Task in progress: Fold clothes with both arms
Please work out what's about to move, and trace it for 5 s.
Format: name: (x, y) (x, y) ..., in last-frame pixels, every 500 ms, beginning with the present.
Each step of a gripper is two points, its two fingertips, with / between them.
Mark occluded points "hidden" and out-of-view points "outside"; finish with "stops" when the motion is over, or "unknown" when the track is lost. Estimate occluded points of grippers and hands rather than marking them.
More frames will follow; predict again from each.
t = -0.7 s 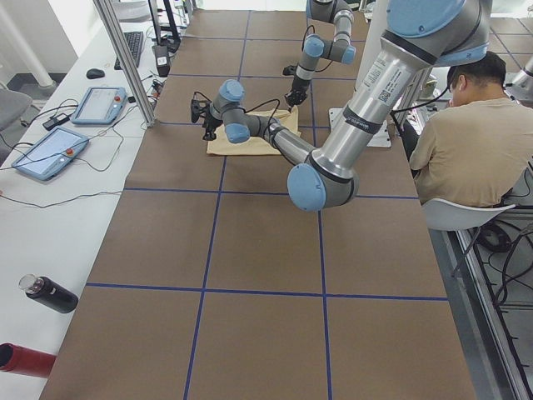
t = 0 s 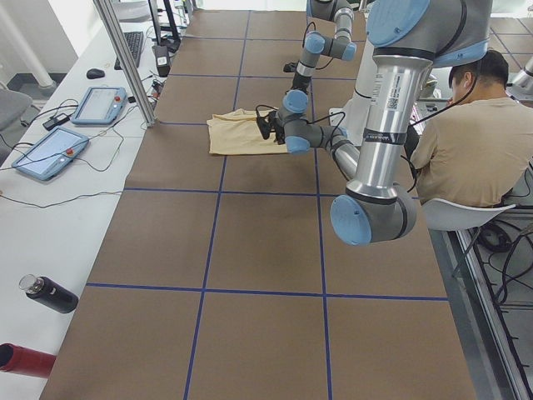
robot's left gripper: (274, 141)/(269, 130) (296, 148)/(291, 140) (297, 151)/(292, 144) (297, 150)/(293, 143) (304, 152)/(299, 145) (304, 148)/(304, 148) (306, 140)/(306, 140) (309, 120)/(309, 120) (266, 126)/(266, 126) (243, 137)/(243, 137) (223, 150)/(222, 146)
robot's right gripper: (290, 109)/(291, 109) (290, 109)/(291, 109) (290, 109)/(291, 108) (290, 108)/(291, 108) (290, 108)/(291, 108) (290, 108)/(291, 108) (291, 105)/(292, 105) (295, 88)/(296, 88) (262, 93)/(262, 93) (235, 107)/(236, 107) (219, 107)/(226, 105)

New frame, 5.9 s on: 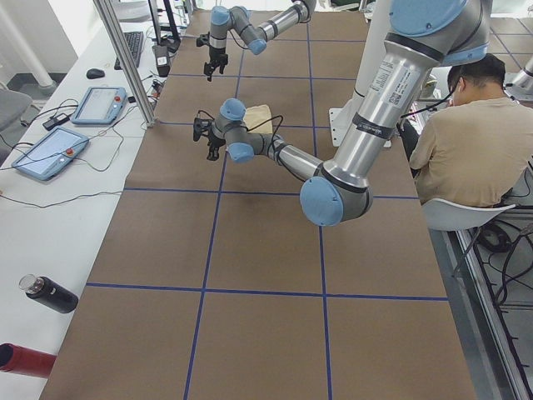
robot's left gripper: (209, 159)/(210, 146) (191, 181)/(197, 168) (181, 226)/(197, 204) (180, 250)/(197, 227) (185, 250)/(202, 226) (186, 248)/(203, 225) stops
robot's right gripper: (210, 81)/(220, 74) (217, 51)/(223, 44) (229, 27)/(231, 20) (239, 15)/(240, 8) (239, 14)/(239, 8) (237, 13)/(237, 7) (236, 14)/(236, 8) (237, 19)/(236, 12) stops

